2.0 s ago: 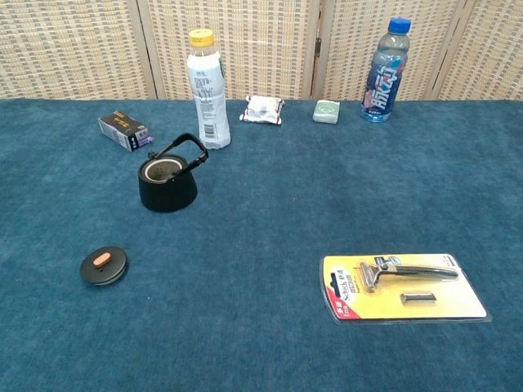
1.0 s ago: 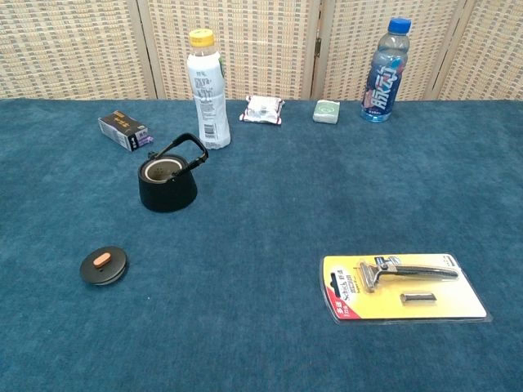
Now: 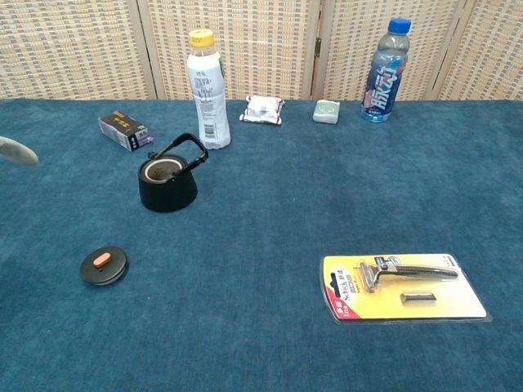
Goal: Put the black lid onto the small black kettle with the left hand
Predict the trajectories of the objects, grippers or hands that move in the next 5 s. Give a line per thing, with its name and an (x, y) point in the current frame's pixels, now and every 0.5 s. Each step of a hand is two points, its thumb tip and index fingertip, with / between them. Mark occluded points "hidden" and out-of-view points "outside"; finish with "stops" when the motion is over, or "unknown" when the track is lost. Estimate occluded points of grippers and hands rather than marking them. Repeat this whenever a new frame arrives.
left robot hand: (0, 176)/(35, 161) (0, 211)/(65, 195) (31, 275)/(100, 205) (42, 279)/(106, 216) (56, 282)/(111, 225) (68, 283)/(117, 232) (79, 287)/(127, 236) (86, 287)/(133, 238) (89, 287)/(133, 239) (91, 288)/(130, 244) (91, 289)/(126, 247)

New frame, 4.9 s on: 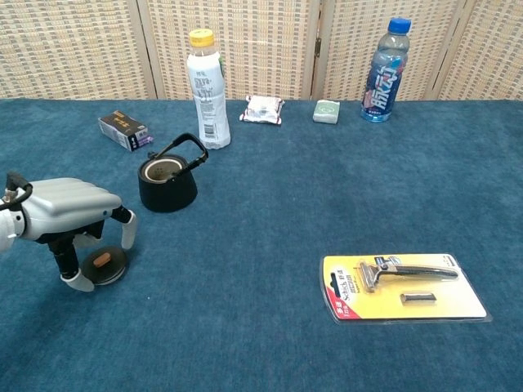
black lid with orange knob: (104, 265) (102, 266) (101, 265) (94, 256) (82, 222) (89, 190) (108, 163) (130, 150) (147, 149) (155, 151) (163, 154)
left robot hand: (91, 288)/(127, 247) (90, 290)/(123, 249) (89, 287)/(122, 248) (83, 278)/(115, 238) (70, 245)/(102, 206) (77, 212)/(109, 175) (97, 182)/(125, 149) (121, 167)/(145, 138) (138, 165)/(159, 137) (147, 167)/(166, 139) (154, 170)/(174, 142)

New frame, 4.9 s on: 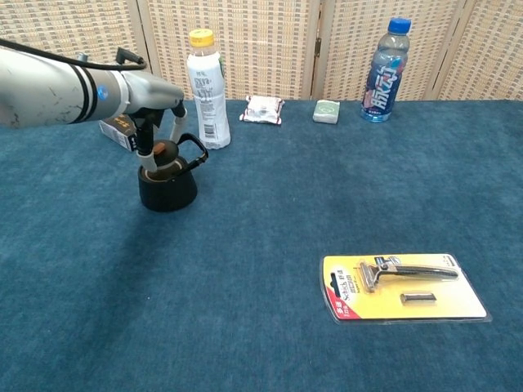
black lid with orange knob: (163, 154) (167, 154) (166, 161) (165, 167) stops
left robot hand: (154, 170)/(173, 142) (158, 171)/(177, 142) (162, 174)/(172, 160) (165, 175)/(173, 164) (160, 162)/(177, 142) (153, 142)/(165, 141) (145, 137)/(159, 147) (145, 149)/(162, 155) (149, 158)/(166, 164) (150, 155)/(168, 160) (124, 136)/(147, 129)

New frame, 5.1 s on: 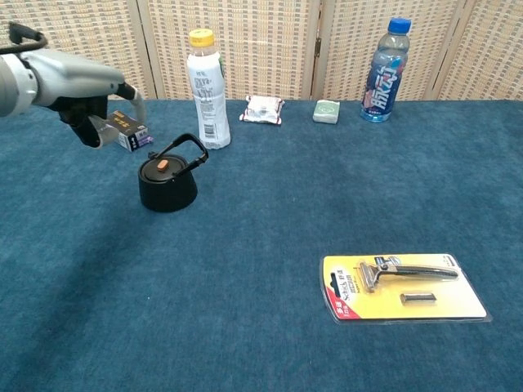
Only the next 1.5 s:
left robot hand: (117, 131)/(141, 122) (43, 141)/(71, 94) (11, 114)/(11, 78) outside

